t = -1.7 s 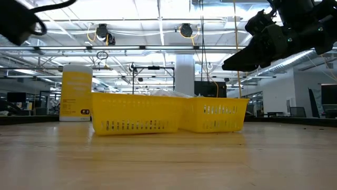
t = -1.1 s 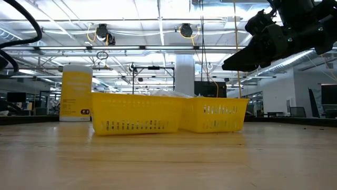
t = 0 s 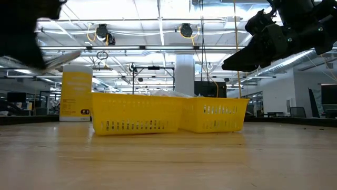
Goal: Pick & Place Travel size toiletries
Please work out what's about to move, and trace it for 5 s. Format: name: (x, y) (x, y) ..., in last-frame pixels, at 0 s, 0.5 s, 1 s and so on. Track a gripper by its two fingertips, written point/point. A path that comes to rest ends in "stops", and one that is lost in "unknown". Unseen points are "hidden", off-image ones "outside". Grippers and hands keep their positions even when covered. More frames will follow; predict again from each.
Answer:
yellow plastic basket: (137, 113) (132, 113) (128, 113) stops
clear-wrapped toiletry packet: hidden hidden hidden hidden hidden hidden hidden (25, 119) (89, 94) hidden hidden
robot's left gripper: (45, 74)/(45, 73) (119, 72)/(120, 70) (105, 117)/(109, 112) (104, 82)/(108, 64) outside outside outside (13, 128)/(14, 127) (120, 43)/(121, 41) (121, 107)/(123, 106) (138, 86)/(145, 75)
robot's right gripper: (225, 63)/(222, 67) (225, 63)/(223, 68) (225, 64)/(223, 69) (225, 65)/(223, 69) (225, 70)/(224, 73) stops

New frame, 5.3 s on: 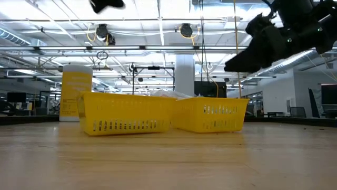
robot's left gripper: (130, 13)/outside (90, 38)/(85, 27) (80, 49)/(73, 39) stops
robot's right gripper: (226, 66)/(225, 71) (250, 30)/(242, 41) (266, 27)/(256, 38) (269, 43)/(259, 53) (269, 50)/(259, 59) stops

